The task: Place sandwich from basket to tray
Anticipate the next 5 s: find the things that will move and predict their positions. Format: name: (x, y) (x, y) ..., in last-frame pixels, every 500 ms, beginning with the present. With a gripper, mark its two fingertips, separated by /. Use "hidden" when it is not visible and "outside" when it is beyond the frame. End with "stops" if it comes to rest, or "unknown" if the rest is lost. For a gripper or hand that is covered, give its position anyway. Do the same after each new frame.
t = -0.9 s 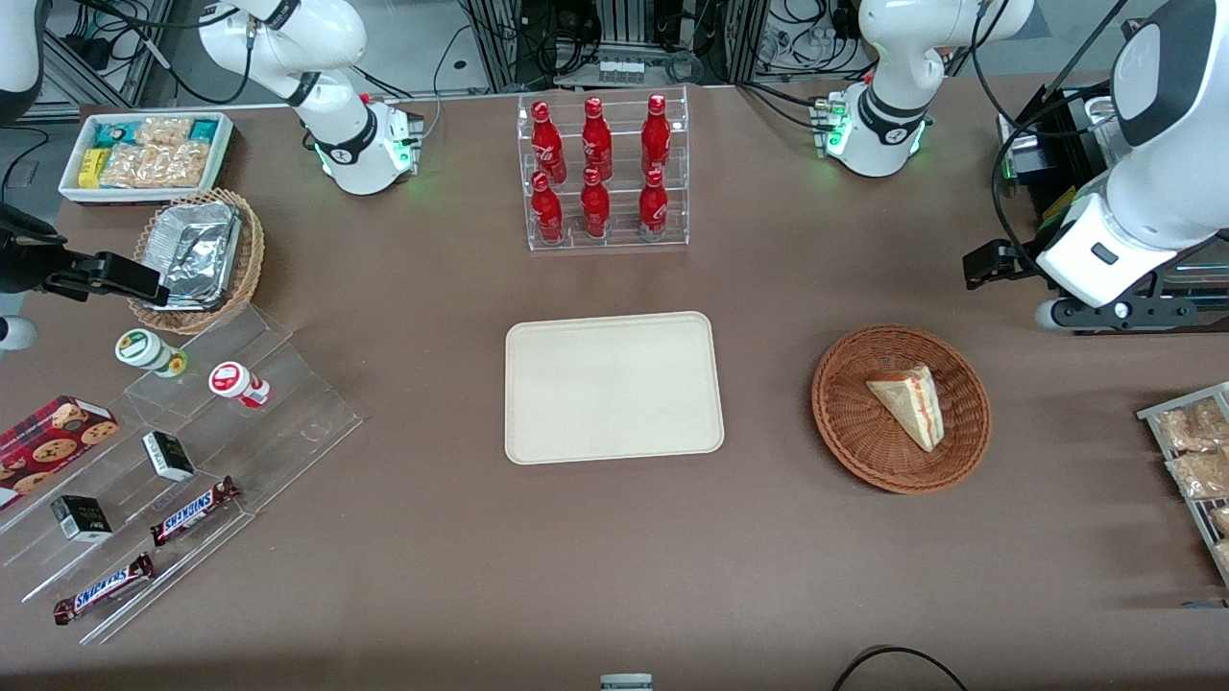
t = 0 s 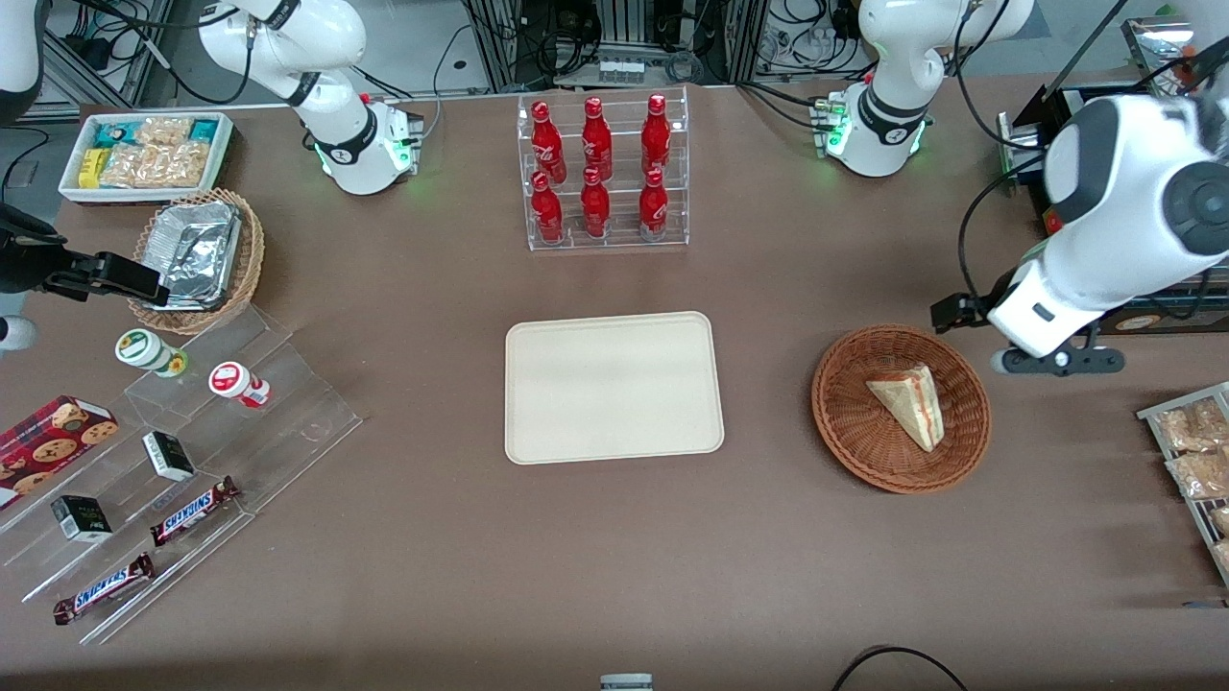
triangular sandwich: (910, 403) (910, 403) (910, 403) (910, 403) (910, 403) (910, 403) (907, 402) (890, 385) (806, 387) (736, 390) (670, 392)
gripper: (940, 328)/(1006, 327) (908, 360)/(967, 359) (909, 380)/(963, 370) (909, 391)/(949, 361) (904, 400)/(939, 366) (894, 406)/(927, 373) (898, 394)/(912, 381) (890, 369)/(899, 365) (806, 362)/(815, 360) (719, 370)/(728, 369) (647, 371)/(656, 370)

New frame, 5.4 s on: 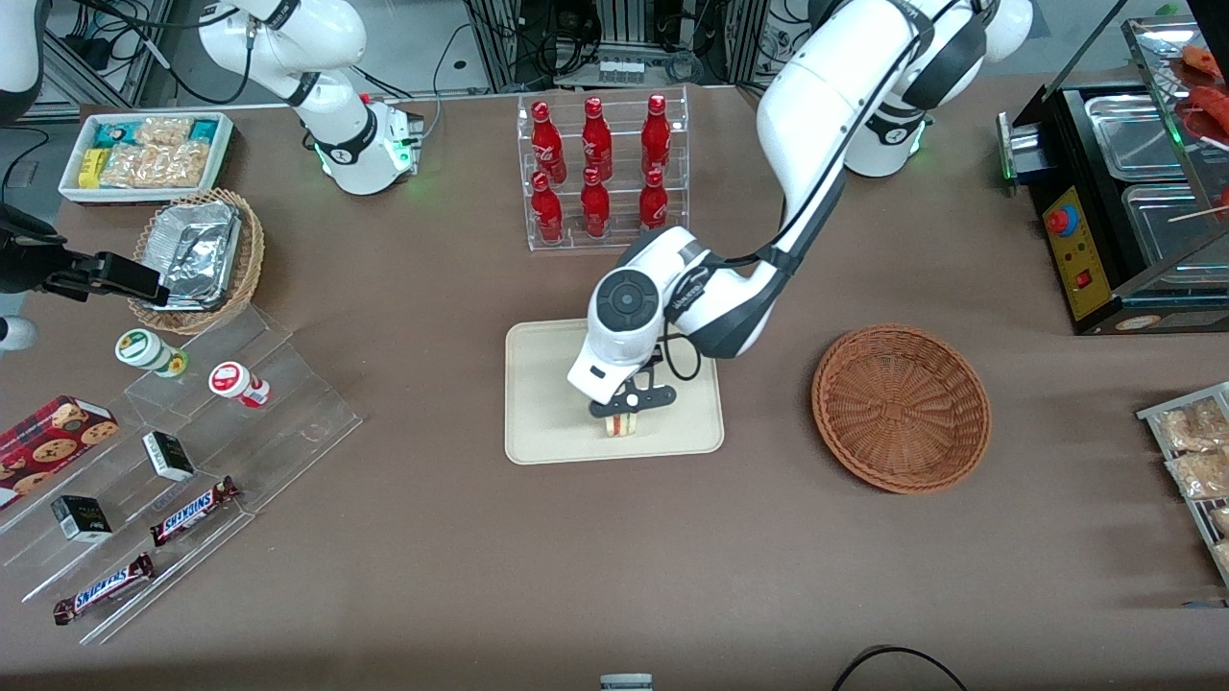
gripper: (614, 375)/(623, 373) (609, 370)/(617, 369) (612, 369)/(621, 367) (603, 372)/(629, 365) (584, 377)/(635, 363) (614, 370)/(670, 359) (708, 382)/(770, 375) (812, 382)/(876, 381) (881, 337)/(949, 336) (932, 285)/(1004, 288) (971, 250)/(1047, 250)

